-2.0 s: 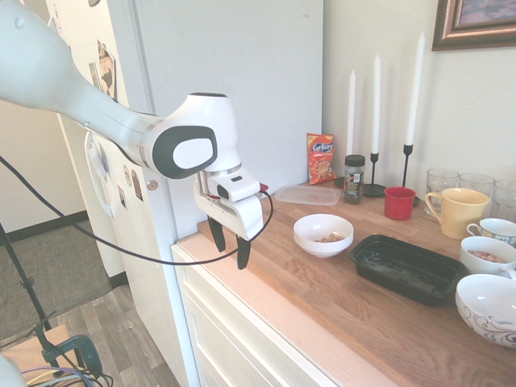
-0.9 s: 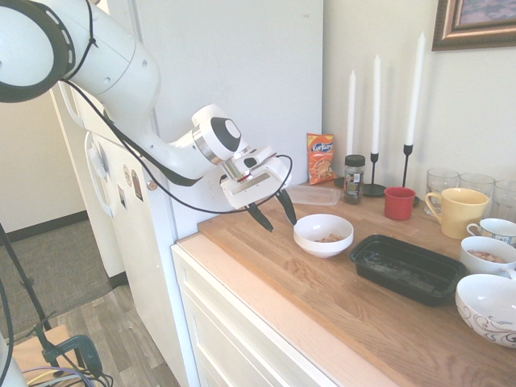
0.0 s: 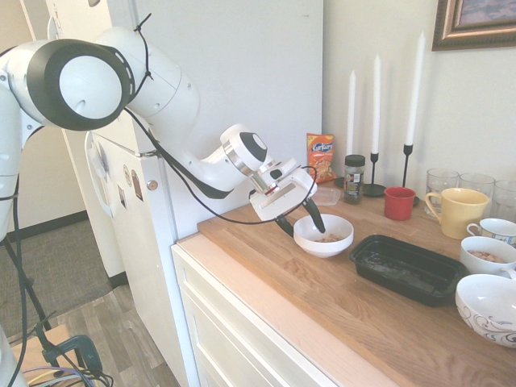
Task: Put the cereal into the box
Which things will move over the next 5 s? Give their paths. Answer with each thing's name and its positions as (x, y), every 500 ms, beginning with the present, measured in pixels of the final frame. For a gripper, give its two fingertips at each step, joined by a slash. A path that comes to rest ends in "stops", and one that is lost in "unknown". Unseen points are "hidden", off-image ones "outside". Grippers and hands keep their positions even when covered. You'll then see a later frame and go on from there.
plain white bowl: (323, 235) (327, 235) (326, 237) (325, 238) (323, 228) (335, 205) (352, 198) (367, 202) (377, 212) (381, 226) (384, 228)
ring-shaped cereal: (330, 240) (333, 241) (331, 242) (330, 244) (327, 235) (337, 214) (352, 208) (365, 213) (373, 223) (375, 236) (379, 239)
robot gripper: (299, 239)/(323, 232) (303, 243)/(324, 239) (303, 244)/(317, 242) (302, 245)/(311, 245) (301, 234)/(307, 235) (311, 207)/(318, 209) (327, 193)/(333, 197) (340, 190)/(346, 195) (350, 192)/(355, 198) (357, 201)/(361, 207) (364, 202)/(367, 208)

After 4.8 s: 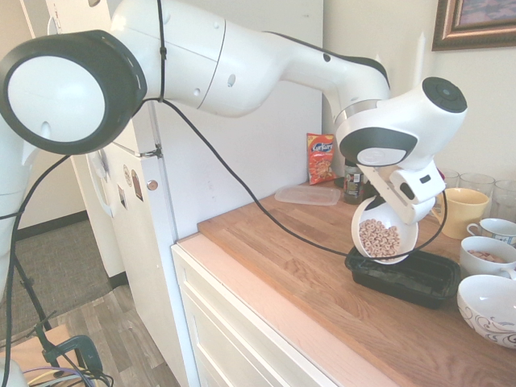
plain white bowl: (385, 229) (384, 227) (386, 226) (388, 225) (388, 220) (389, 220) (391, 224) (390, 218) (374, 183) (340, 189) (329, 205)
ring-shaped cereal: (379, 239) (379, 239) (386, 247) (392, 256) (396, 263) (397, 268) stops
robot gripper: (363, 203)/(366, 210) (365, 201)/(369, 206) (371, 200)/(375, 205) (377, 199)/(381, 204) (378, 195)/(382, 201) (381, 196)/(385, 201) (384, 199)/(388, 205) (380, 193)/(384, 199) (349, 164)/(353, 169) (316, 181)/(322, 186) (306, 210)/(313, 212)

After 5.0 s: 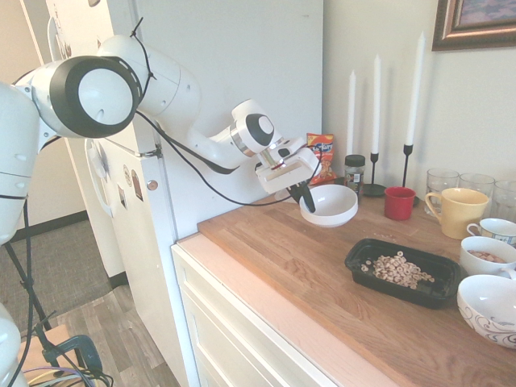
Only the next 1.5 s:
plain white bowl: (329, 205) (320, 221) stops
robot gripper: (306, 210)/(313, 212) (299, 225)/(305, 227) (299, 224)/(305, 226) (296, 219)/(307, 220)

